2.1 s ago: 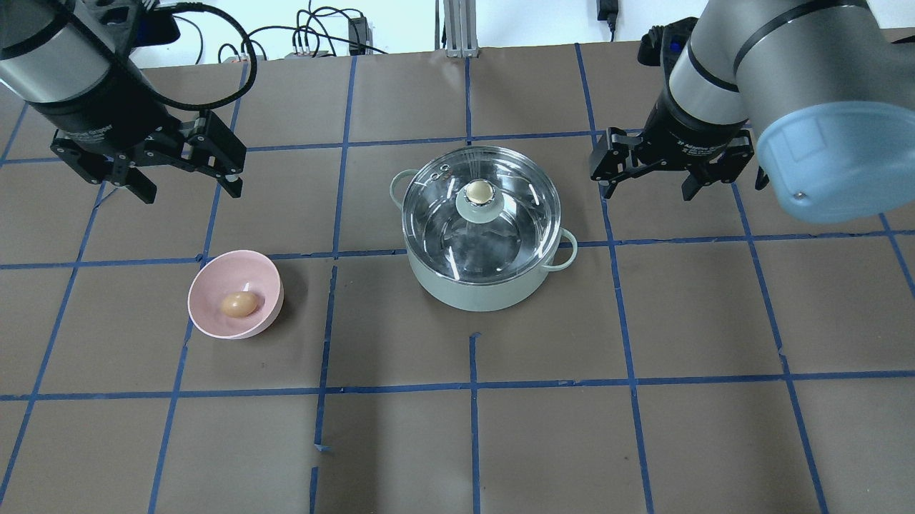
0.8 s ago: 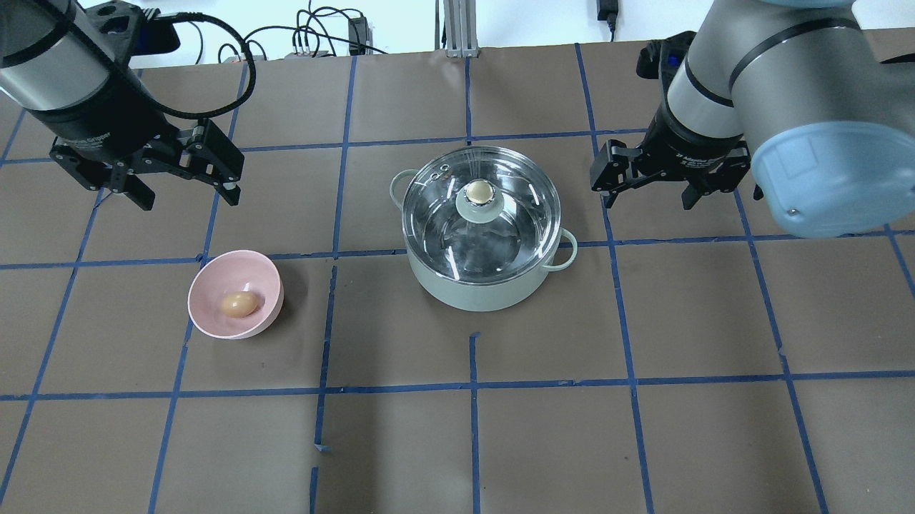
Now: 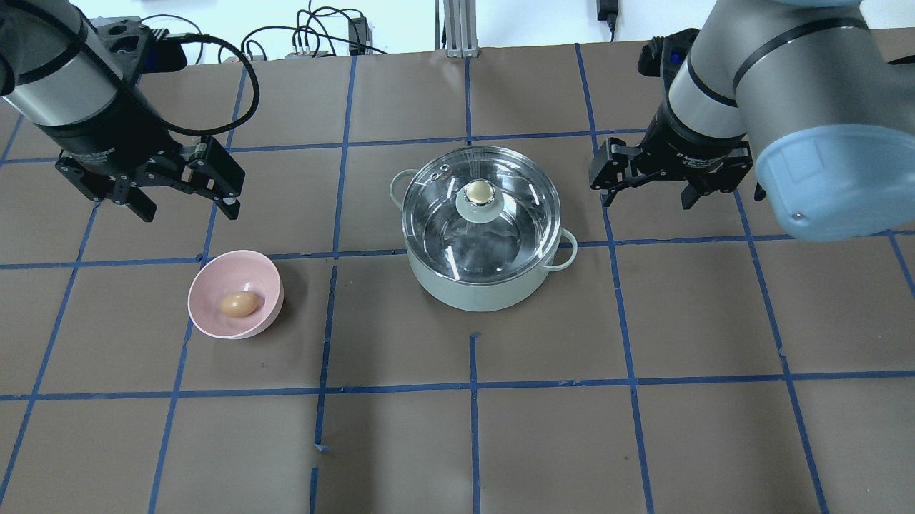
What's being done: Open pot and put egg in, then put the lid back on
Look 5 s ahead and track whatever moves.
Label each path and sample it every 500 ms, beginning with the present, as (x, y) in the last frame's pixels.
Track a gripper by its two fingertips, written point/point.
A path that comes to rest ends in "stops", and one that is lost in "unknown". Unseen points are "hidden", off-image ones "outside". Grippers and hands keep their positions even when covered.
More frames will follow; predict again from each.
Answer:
robot's left gripper: (157, 216)/(234, 213) (156, 244)/(228, 241) (166, 272)/(228, 269) (183, 278)/(241, 280) (195, 283)/(249, 290) (198, 284)/(242, 302) (205, 281)/(241, 309) (216, 273)/(240, 312) (224, 266)/(240, 309) (227, 266)/(240, 310) (231, 271)/(243, 315)
robot's right gripper: (608, 204)/(681, 207) (606, 210)/(678, 214) (603, 208)/(675, 212) (600, 202)/(670, 206) (599, 200)/(669, 204) (600, 200)/(669, 204) (600, 201)/(669, 205) (599, 205)/(668, 209) (599, 206)/(668, 210) (597, 215)/(665, 219) (596, 225)/(664, 227)

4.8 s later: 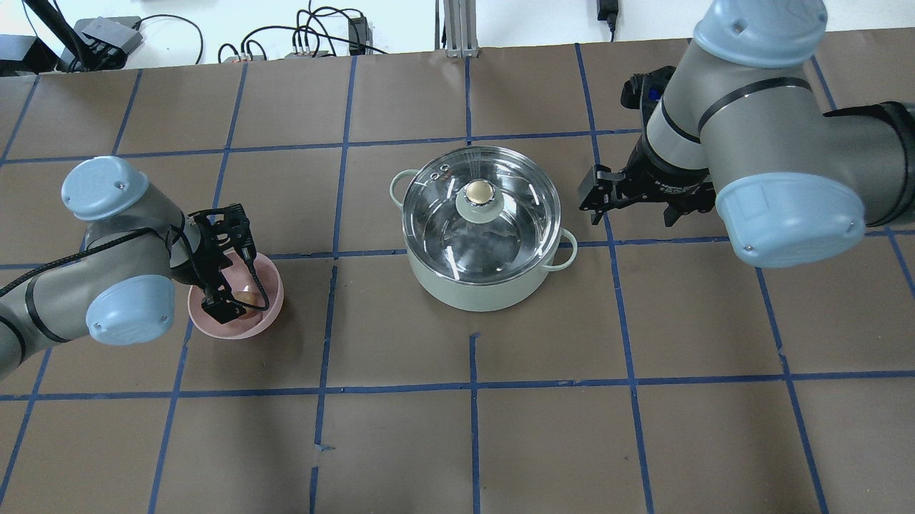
robot's left gripper: (228, 268)/(240, 311) (237, 276)/(249, 319) (242, 280)/(253, 322) (244, 283)/(255, 324) (241, 281)/(252, 323) (236, 273)/(248, 314) (236, 273)/(248, 313) (238, 276)/(249, 315) (240, 280)/(249, 314) (242, 288)/(248, 311) (241, 289)/(247, 310)

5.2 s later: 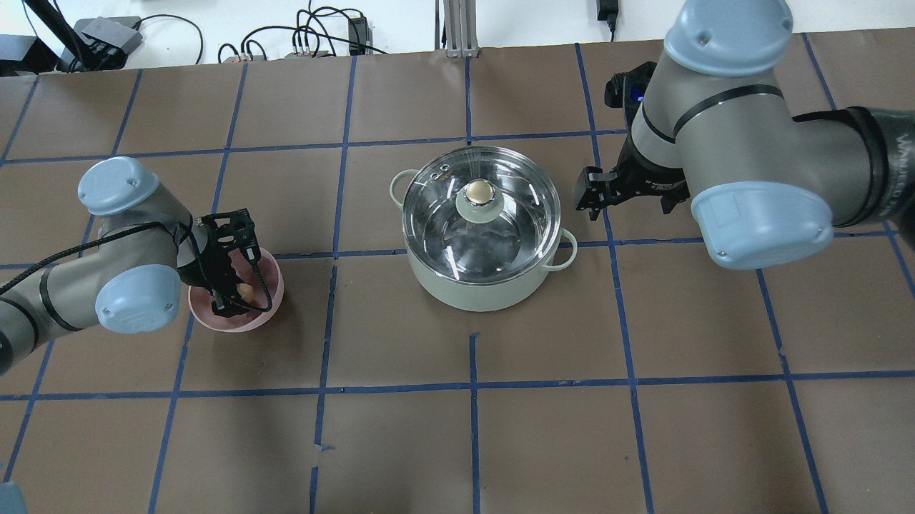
brown egg: (237, 293) (217, 282) (201, 270) (226, 252) (251, 235) (284, 220) (315, 219) stops
robot's left gripper: (240, 288)/(246, 309) (219, 280)/(226, 300) (206, 262)/(218, 281) (210, 254)/(226, 271) (237, 225)/(258, 238) (279, 212)/(308, 218) (309, 215)/(339, 215) stops
robot's right gripper: (595, 218)/(662, 213) (595, 218)/(662, 214) (593, 214)/(660, 210) (599, 200)/(667, 197) (606, 183)/(675, 182) (628, 165)/(700, 166) (640, 156)/(712, 161) (646, 160)/(720, 164) (637, 171)/(710, 177) stops

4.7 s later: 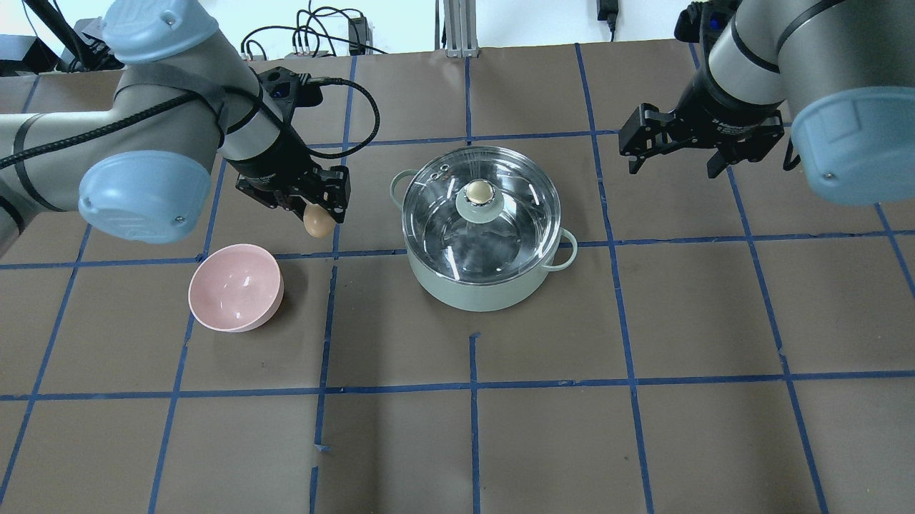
brown egg: (317, 220) (317, 220) (317, 220) (317, 221) (317, 222) (316, 221) (315, 221) (314, 220) (313, 217) (320, 217) (368, 202)
glass pot lid: (480, 214) (480, 214) (480, 214) (480, 214) (480, 214) (480, 214) (480, 214) (482, 213) (509, 202) (580, 183) (644, 171)
robot's left gripper: (311, 216)/(340, 217) (310, 216)/(340, 216) (311, 216)/(340, 216) (311, 218)/(340, 218) (310, 219)/(340, 219) (309, 217)/(338, 218) (308, 217)/(338, 217) (308, 216)/(337, 217) (307, 214)/(336, 215) (310, 214)/(339, 215) (354, 194)/(384, 195)
robot's right gripper: (635, 171)/(707, 176) (633, 171)/(705, 177) (571, 174)/(639, 183) (487, 188)/(549, 198) (462, 191)/(521, 202) (456, 192)/(512, 202) (450, 200)/(502, 210) (462, 205)/(495, 210) (493, 192)/(526, 196) (566, 168)/(602, 172) (636, 156)/(675, 157)

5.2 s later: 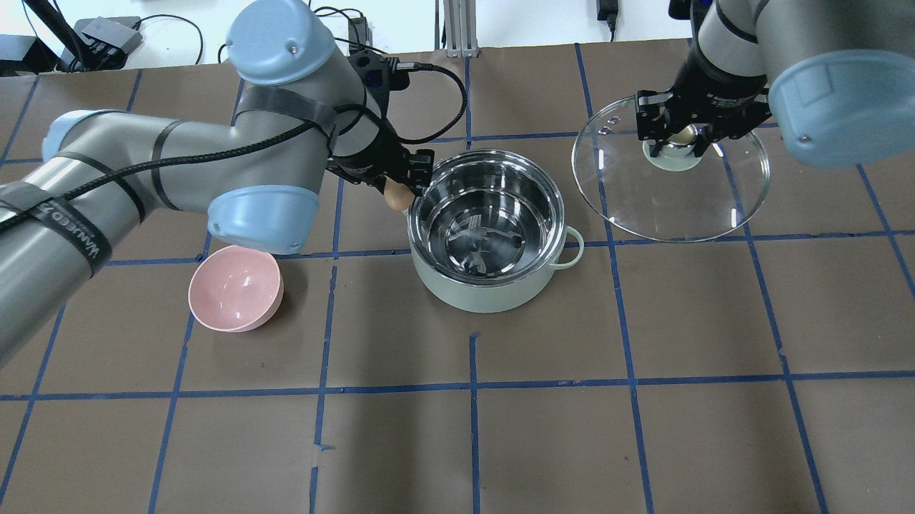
brown egg: (399, 193) (454, 195) (475, 198) (484, 202) (485, 206) (483, 206) (479, 197) stops
glass pot lid: (671, 167) (690, 163) (693, 163) (687, 168) (686, 170) (684, 171) (670, 173) (612, 182) (545, 194) (501, 205) (487, 213)
robot's left gripper: (389, 188)/(418, 189) (446, 186)/(474, 188) (463, 187)/(490, 190) (474, 189)/(501, 193) (475, 193)/(501, 197) (468, 181)/(507, 187) (433, 167)/(484, 173) (310, 174)/(372, 179) (225, 182)/(301, 186) (185, 171)/(266, 171) (169, 175)/(248, 172)
robot's right gripper: (656, 154)/(695, 155) (676, 151)/(716, 151) (680, 150)/(719, 150) (674, 156)/(713, 157) (673, 158)/(712, 158) (673, 159)/(711, 159) (670, 161)/(708, 161) (630, 176)/(668, 177) (527, 182)/(562, 186) (486, 193)/(518, 199) (473, 202)/(505, 210)

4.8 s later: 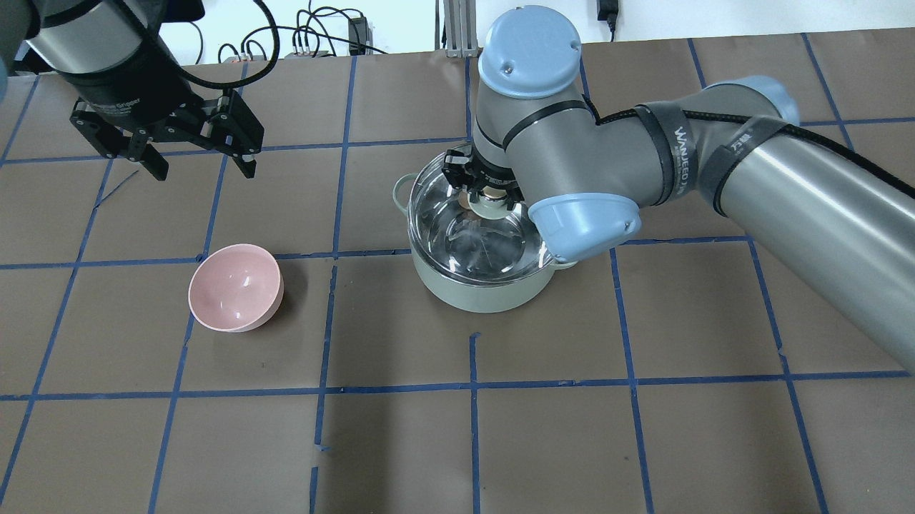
robot's right gripper: (476, 200)/(509, 207) (471, 203)/(503, 211) (468, 206)/(500, 214) (467, 208)/(499, 215) (466, 206)/(498, 213) (467, 205)/(498, 212) (467, 205)/(499, 212) (469, 206)/(501, 213) (467, 204)/(504, 213) (487, 183)/(531, 189) (544, 158)/(610, 165)

